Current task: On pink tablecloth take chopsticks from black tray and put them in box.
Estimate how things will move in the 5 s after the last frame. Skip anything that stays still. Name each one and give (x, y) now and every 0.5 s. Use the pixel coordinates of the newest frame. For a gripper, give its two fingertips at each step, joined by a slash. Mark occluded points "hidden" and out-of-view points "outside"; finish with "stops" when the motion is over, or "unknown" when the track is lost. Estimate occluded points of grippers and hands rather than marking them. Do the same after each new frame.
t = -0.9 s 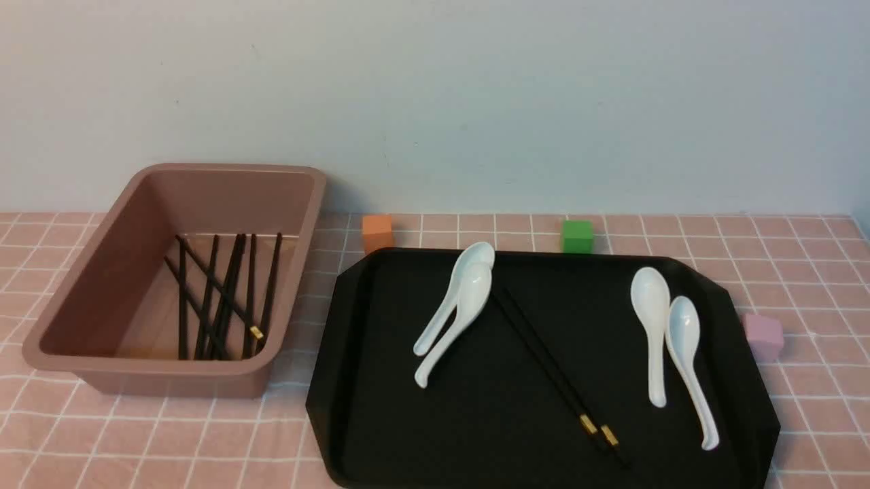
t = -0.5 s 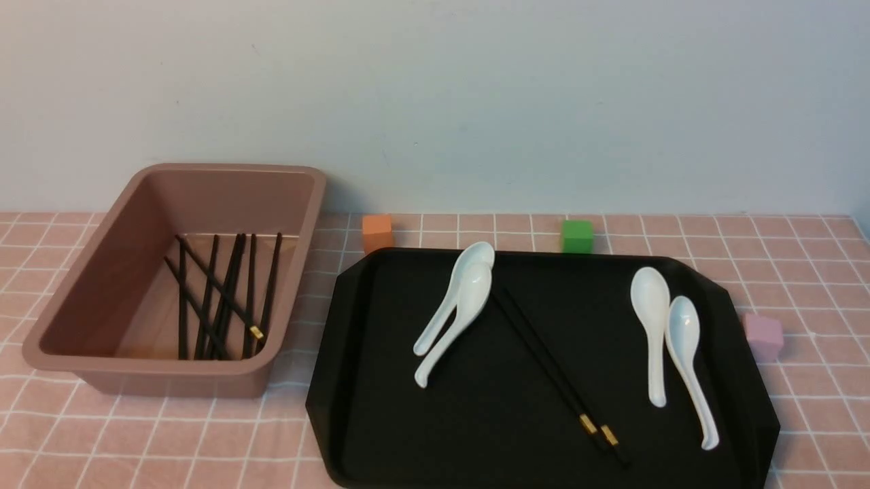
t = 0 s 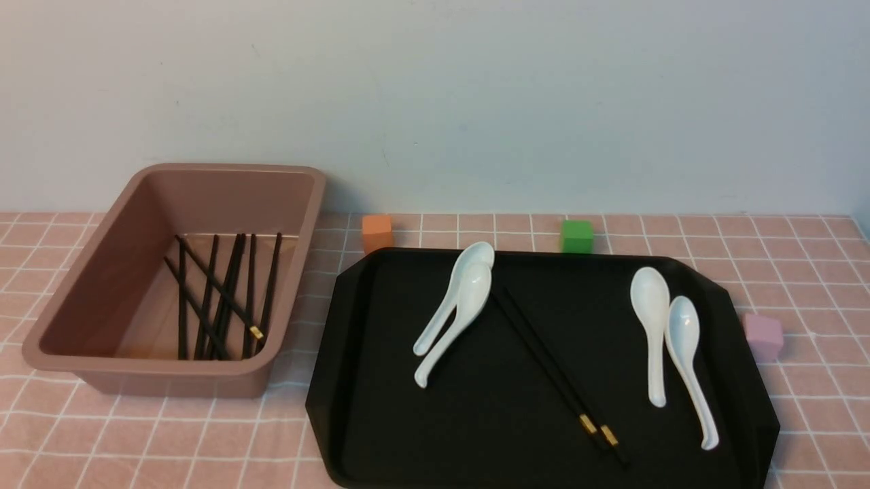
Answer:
black chopstick with gold band: (551, 371) (551, 371) (551, 371) (551, 371) (551, 371) (550, 371) (549, 371) (550, 373) (577, 337) (380, 240) (225, 189)
black chopstick with gold band: (565, 376) (565, 376) (565, 376) (565, 376) (565, 376) (565, 376) (562, 377) (563, 382) (593, 349) (396, 255) (239, 204)
robot's right gripper: outside outside outside (767, 418)/(768, 418) (570, 399)/(599, 387) (549, 405)/(595, 386) (549, 403)/(582, 390) (559, 402)/(572, 397) (601, 378)/(615, 371) (373, 232)/(388, 227) (226, 218)/(241, 213)

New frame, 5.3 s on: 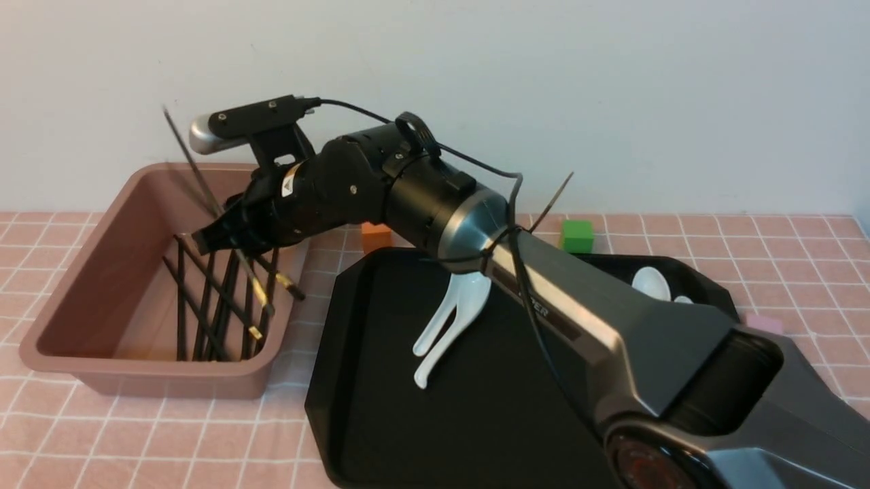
black chopstick with gold band: (219, 211) (206, 299) stops
black chopstick with gold band: (235, 225) (219, 294) stops
robot's right gripper: (228, 235)/(250, 226) (237, 205)/(273, 190) (521, 115)/(521, 115) (826, 304)/(826, 304) outside outside outside stops

